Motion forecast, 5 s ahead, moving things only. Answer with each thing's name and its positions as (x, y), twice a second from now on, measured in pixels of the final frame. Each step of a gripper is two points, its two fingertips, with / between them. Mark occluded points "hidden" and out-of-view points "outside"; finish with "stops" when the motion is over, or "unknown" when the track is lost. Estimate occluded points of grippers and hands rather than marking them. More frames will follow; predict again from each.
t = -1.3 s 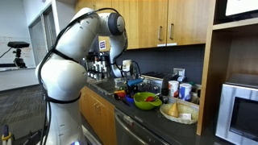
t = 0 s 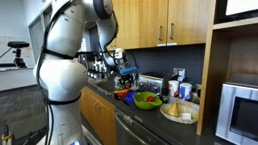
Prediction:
red toy strawberry: (127, 86) (132, 85) (136, 87) (139, 90) (140, 94) (137, 97) (137, 98) (140, 98) (141, 98) stops
gripper: (131, 87)/(126, 89) (134, 86)/(129, 87) (139, 88)/(134, 88) (142, 90)/(136, 90) (144, 94)/(138, 94) (141, 99)/(135, 99) (140, 101)/(134, 100) (143, 100)/(137, 99) (145, 100)/(139, 99) stops

